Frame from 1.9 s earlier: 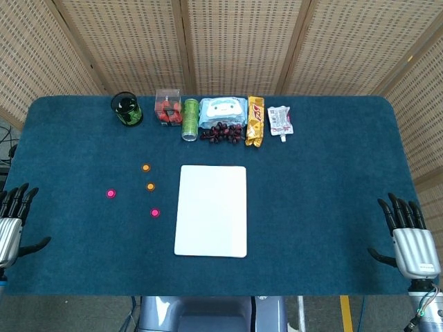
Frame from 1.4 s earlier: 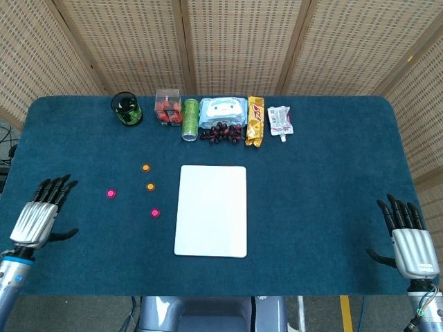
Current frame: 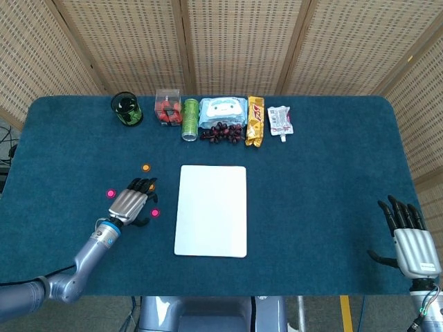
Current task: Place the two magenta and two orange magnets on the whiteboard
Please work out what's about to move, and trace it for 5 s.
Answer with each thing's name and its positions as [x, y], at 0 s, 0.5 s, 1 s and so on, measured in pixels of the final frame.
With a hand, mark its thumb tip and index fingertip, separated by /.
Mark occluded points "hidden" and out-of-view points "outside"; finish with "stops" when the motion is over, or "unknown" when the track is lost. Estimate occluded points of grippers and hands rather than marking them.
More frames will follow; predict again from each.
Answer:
magenta round magnet: [155, 212] [155, 212] [154, 213] [163, 202] [180, 190] [188, 186] stops
orange round magnet: [150, 186] hidden [150, 186] hidden [150, 186] hidden [150, 186] [150, 186] [150, 187] [152, 189] [167, 194]
left robot hand: [149, 220]/[156, 202] [154, 219]/[161, 203] [154, 219]/[157, 209] [162, 209]/[166, 197] [179, 199]/[184, 180] [179, 194]/[187, 164] [152, 193]/[158, 168] [141, 193]/[144, 176] [146, 194]/[149, 181] [150, 194]/[152, 184] [164, 200]/[167, 189]

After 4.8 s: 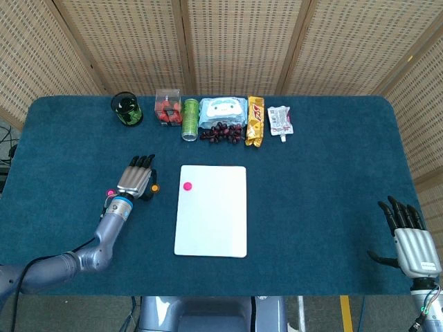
orange round magnet: [155, 188] [185, 203] [196, 220] stops
orange round magnet: hidden [146, 167] [146, 167] [146, 167] hidden [146, 167] [146, 167] [146, 167] [146, 167] [147, 168] [164, 172]
left robot hand: [153, 194]/[154, 183] [181, 209]/[186, 199] [192, 225]/[197, 214] [184, 223]/[201, 187] [153, 190]/[159, 164] [137, 174]/[140, 156] [143, 174]/[145, 157] [145, 174]/[147, 163] [145, 174]/[146, 163] [146, 174]/[146, 164] [162, 178]/[164, 167]

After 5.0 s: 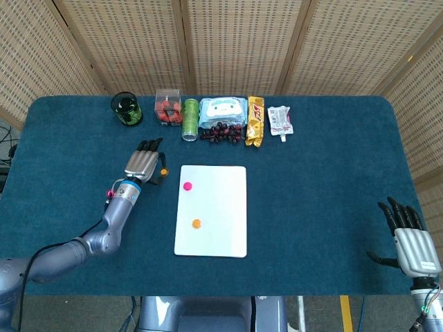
orange round magnet: [164, 172] [201, 211] [213, 223] [219, 225] stops
left robot hand: [162, 178]/[164, 167] [197, 216]/[203, 206] [210, 228]/[215, 218] [215, 230]/[221, 219] [215, 228]/[224, 214] [152, 205]/[159, 189] [105, 206]/[109, 190] [100, 201]/[103, 184] [106, 200]/[108, 185] [109, 199]/[113, 186] [108, 201]/[109, 191]

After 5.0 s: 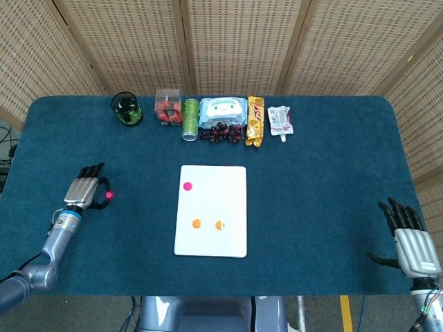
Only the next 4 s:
magenta round magnet: [109, 195] [136, 183] [186, 181] [205, 187] stops
left robot hand: [108, 201]/[109, 191] [134, 188]/[136, 178] [183, 186]/[186, 175] [203, 192]/[205, 182] [202, 191]/[204, 181] [202, 191]/[203, 181] [204, 192]/[206, 179] [207, 193]/[211, 165] [174, 189]/[178, 145]

